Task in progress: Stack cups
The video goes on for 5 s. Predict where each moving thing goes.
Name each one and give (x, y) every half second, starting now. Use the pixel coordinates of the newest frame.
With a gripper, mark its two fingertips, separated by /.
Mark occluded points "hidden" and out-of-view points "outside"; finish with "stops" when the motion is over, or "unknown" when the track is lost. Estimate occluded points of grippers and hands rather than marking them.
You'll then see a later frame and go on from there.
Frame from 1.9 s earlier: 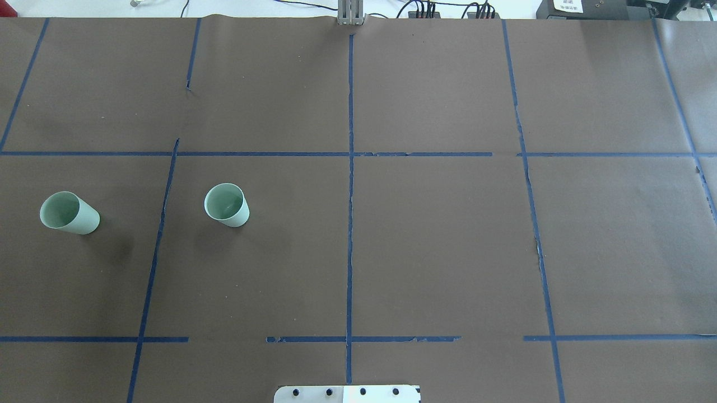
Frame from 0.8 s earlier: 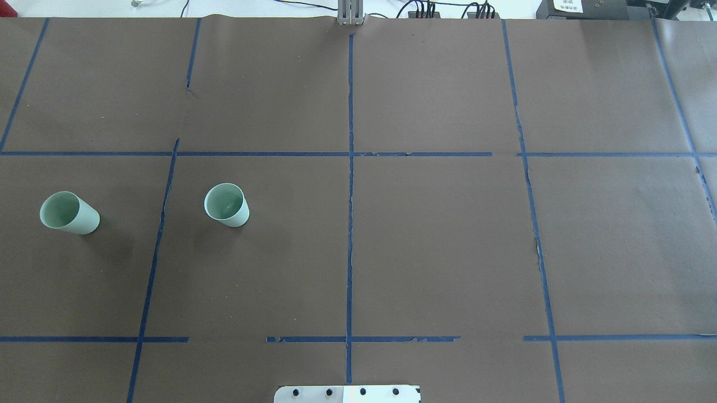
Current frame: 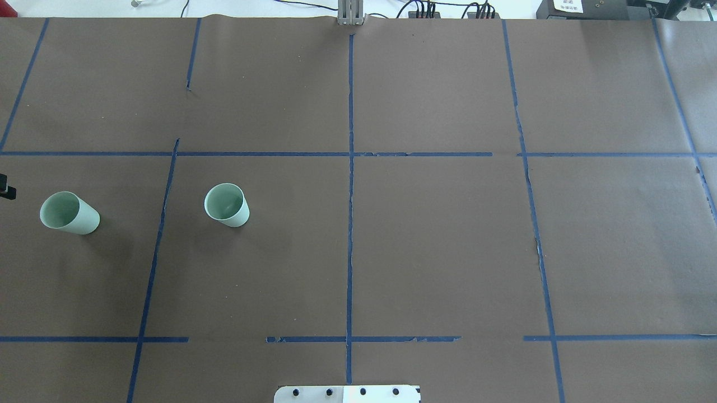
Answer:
pale green cup: (69, 213) (69, 213) (69, 213) (69, 213) (69, 213) (65, 206) (45, 175) (61, 153) (152, 165) (195, 177) (207, 184)
robot's left gripper: outside/(10, 193) outside/(32, 203) (10, 213)/(54, 208) (26, 218)/(69, 214) (46, 219)/(69, 217) (52, 217)/(53, 217) (25, 185)/(27, 184) (61, 154)/(62, 154) (147, 175)/(149, 174) (184, 191)/(186, 190) (193, 195)/(194, 195)

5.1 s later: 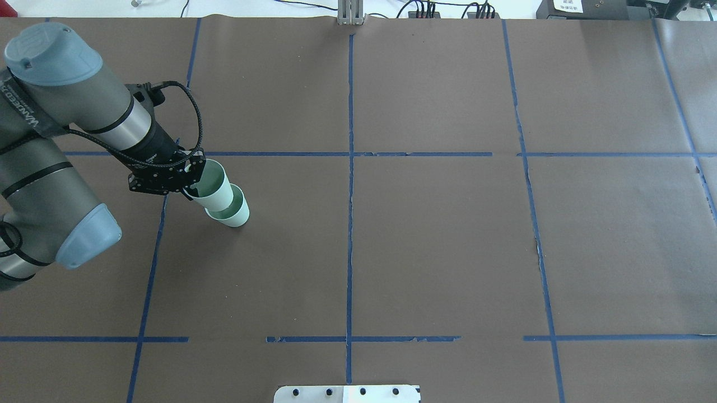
pale green cup: (208, 185) (213, 186) (221, 195) (224, 200) stops
robot's left gripper: (193, 195)/(194, 195) (197, 195)/(199, 194) (200, 198)/(202, 197) (178, 197)/(216, 183) (125, 141)/(171, 128) (13, 93)/(65, 90) outside outside outside stops

